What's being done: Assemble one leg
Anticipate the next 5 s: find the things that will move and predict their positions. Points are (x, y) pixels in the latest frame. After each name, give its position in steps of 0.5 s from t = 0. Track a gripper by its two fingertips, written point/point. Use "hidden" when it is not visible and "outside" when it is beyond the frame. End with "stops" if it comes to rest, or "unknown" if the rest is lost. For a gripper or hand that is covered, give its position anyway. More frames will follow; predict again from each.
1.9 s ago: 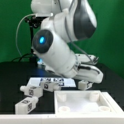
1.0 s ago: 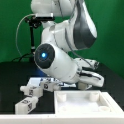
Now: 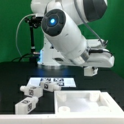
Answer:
white table leg with tags: (91, 71) (90, 69) (92, 68) (96, 69) (101, 73) (105, 77) (105, 83) (106, 89) (106, 93) (106, 96) (107, 97)
gripper: (87, 68)/(94, 68) (85, 66)/(93, 66) (88, 64)/(97, 63) (96, 59)/(106, 57) (99, 62)/(109, 60) (94, 73)/(103, 71) (99, 76)/(108, 75) (98, 82)/(107, 81) (96, 88)/(105, 86) (98, 90)/(107, 88) (99, 91)/(108, 89)

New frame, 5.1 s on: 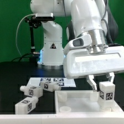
gripper: (99, 91)/(108, 90) (94, 92)/(113, 89) (96, 87)/(117, 83) (98, 90)/(119, 85) (95, 94)/(114, 89) (99, 92)/(110, 91) (103, 92)/(113, 93) (103, 92)/(114, 93) (95, 90)/(119, 88) (97, 91)/(120, 86) (103, 90)/(115, 88)

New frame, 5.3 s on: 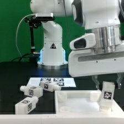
gripper: (103, 89)/(114, 88) (103, 88)/(113, 90) (100, 88)/(120, 89) (96, 91)/(119, 88) (95, 93)/(116, 88) (100, 92)/(111, 90) (101, 90)/(111, 91) (104, 90)/(112, 92) (96, 91)/(119, 91) (97, 92)/(119, 89) (98, 93)/(115, 89)

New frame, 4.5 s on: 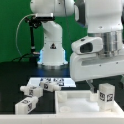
gripper: (97, 92)/(119, 89) (98, 93)/(115, 89) (101, 91)/(112, 90) (102, 90)/(111, 92) (100, 89)/(116, 92) (96, 92)/(120, 90) (96, 95)/(114, 89) (101, 94)/(110, 91) (101, 92)/(112, 92) (101, 92)/(109, 94) (103, 91)/(110, 95)

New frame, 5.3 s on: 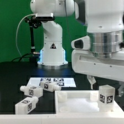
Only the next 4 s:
gripper: (98, 90)/(117, 94) (97, 92)/(122, 92) (98, 97)/(119, 93) (102, 95)/(113, 95) (101, 94)/(111, 96) (102, 93)/(108, 96) (105, 93)/(106, 97) (106, 92)/(105, 98) (110, 78)/(109, 85)

